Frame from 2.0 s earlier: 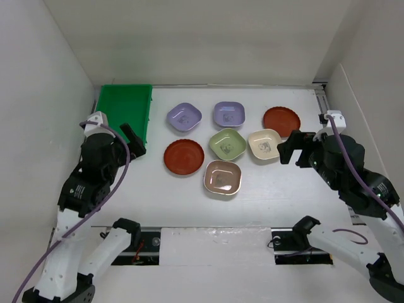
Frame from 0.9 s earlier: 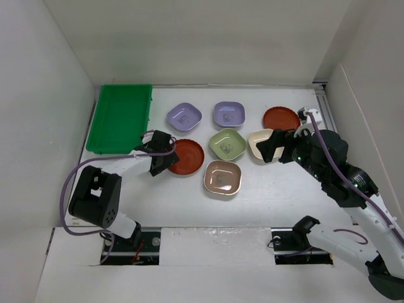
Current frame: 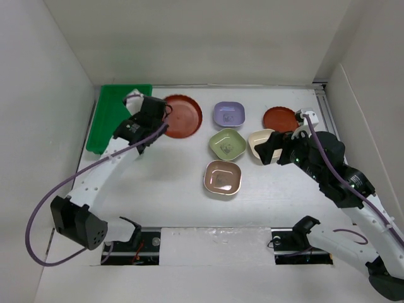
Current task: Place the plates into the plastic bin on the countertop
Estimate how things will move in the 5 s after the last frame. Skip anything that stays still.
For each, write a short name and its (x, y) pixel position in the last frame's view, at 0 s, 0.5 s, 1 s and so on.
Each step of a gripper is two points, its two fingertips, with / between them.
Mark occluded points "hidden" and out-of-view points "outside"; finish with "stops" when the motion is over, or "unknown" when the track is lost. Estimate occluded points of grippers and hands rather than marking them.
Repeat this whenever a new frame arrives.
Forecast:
red round plate: (181, 116) (128, 97) (121, 113) (121, 114) (121, 114) hidden hidden (121, 114) stops
red round plate: (282, 122) (282, 122) (282, 122) (282, 122) (282, 122) (285, 115) (263, 107) (240, 98) (228, 95) (213, 91) (165, 86)
robot's left gripper: (158, 128)/(159, 127) (111, 107)/(111, 106) (104, 119)/(117, 104) (123, 97)/(143, 82) (128, 117)/(149, 104) (135, 116)/(155, 104) (177, 108)/(199, 103) (202, 96)/(224, 94) (206, 100)/(207, 100) (197, 96)/(198, 96) (129, 94)/(130, 94)
robot's right gripper: (256, 145)/(278, 140) (254, 145)/(276, 139) (253, 144)/(275, 138) (285, 121)/(303, 132) (297, 127)/(309, 137) (303, 124)/(303, 124) (296, 100)/(296, 100) (254, 96)/(254, 96) (251, 95)/(251, 95) (245, 95)/(251, 97) (240, 102)/(259, 106)

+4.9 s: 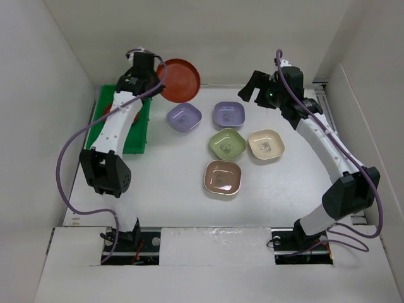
red round plate: (178, 80) (134, 101) (120, 111) stops
purple square plate: (184, 117) (184, 117) (184, 117) (184, 117) (184, 117) (184, 107) (164, 78) (115, 101) (118, 112) stops
robot's left gripper: (157, 89)/(158, 89) (103, 111)/(103, 110) (99, 121)/(112, 105) (162, 96)/(183, 85) (171, 128)/(187, 115) (177, 128)/(178, 128) (147, 88)/(148, 87) (113, 113)/(113, 113) (105, 125)/(116, 108) (153, 94)/(171, 82) (201, 117)/(220, 114)
robot's right gripper: (240, 93)/(258, 98) (238, 116)/(257, 118) (236, 119)/(255, 120) (239, 129)/(259, 129) (247, 128)/(267, 128) (252, 131)/(272, 131) (252, 132)/(271, 132) (250, 134)/(269, 132) (250, 136)/(269, 134) (255, 134)/(275, 134) (263, 136)/(283, 136)

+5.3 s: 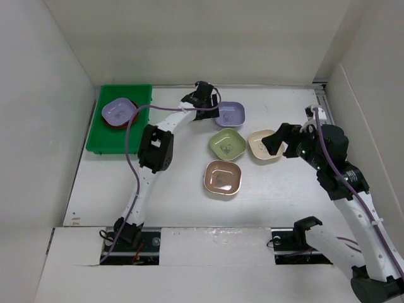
purple square plate: (229, 114) (187, 95) (128, 86) (119, 109) stops
green square plate: (227, 145) (227, 145) (227, 145) (227, 145) (227, 145) (227, 144) (215, 135) (175, 110) (128, 93) (116, 99) (119, 110)
robot's left gripper: (203, 118)/(215, 116) (189, 110)/(190, 110) (98, 98)/(98, 97) (107, 117)/(111, 112) (129, 98)/(147, 82) (200, 135)/(221, 134) (206, 136)/(207, 136) (162, 115)/(162, 114) (106, 108)/(107, 108) (101, 111)/(102, 110) (108, 107)/(123, 90)
robot's right gripper: (263, 139)/(283, 138) (262, 141)/(282, 140) (256, 144)/(274, 142) (256, 144)/(274, 142) (259, 142)/(278, 141) (268, 142)/(288, 141) (267, 143)/(287, 142) (266, 143)/(286, 142) (263, 144)/(283, 142) stops

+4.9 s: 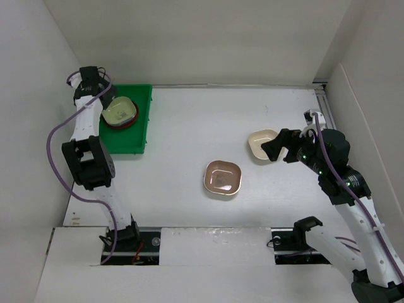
brown square plate: (222, 177) (222, 177) (222, 175) (208, 153) (152, 91) (122, 100) (118, 109) stops
cream square plate: (266, 145) (266, 145) (266, 145) (266, 145) (266, 145) (266, 145) (266, 145) (266, 145) (265, 145) (244, 129) (176, 87)
robot's left gripper: (102, 112)/(115, 95) (205, 144)/(228, 142) (195, 177)/(216, 176) (197, 167)/(198, 166) (134, 96)/(134, 96) (114, 111)/(114, 111) (90, 107)/(105, 89) (209, 111)/(231, 106) (244, 141)/(258, 140) (244, 140)/(245, 140) (141, 80)/(141, 80)
robot's right gripper: (262, 144)/(282, 142) (269, 140)/(290, 140) (270, 140)/(291, 140) (268, 141)/(289, 140) (259, 141)/(278, 140) (255, 141)/(273, 140) (254, 142)/(272, 140) (276, 133)/(298, 138) (300, 135)/(321, 144) (298, 138)/(319, 145) (270, 143)/(290, 146)

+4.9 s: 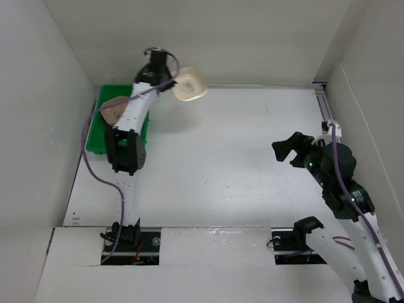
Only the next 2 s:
cream square plate: (188, 84) (113, 100) (107, 100) (117, 109) (118, 110)
robot's left gripper: (171, 86)/(171, 86) (96, 107)/(97, 106) (93, 108)/(93, 107) (89, 110)/(104, 94) (102, 97)/(125, 82)
robot's right gripper: (274, 142)/(294, 146) (265, 143)/(285, 144) (264, 144)/(283, 143) (263, 144)/(283, 144) (271, 133)/(292, 132)

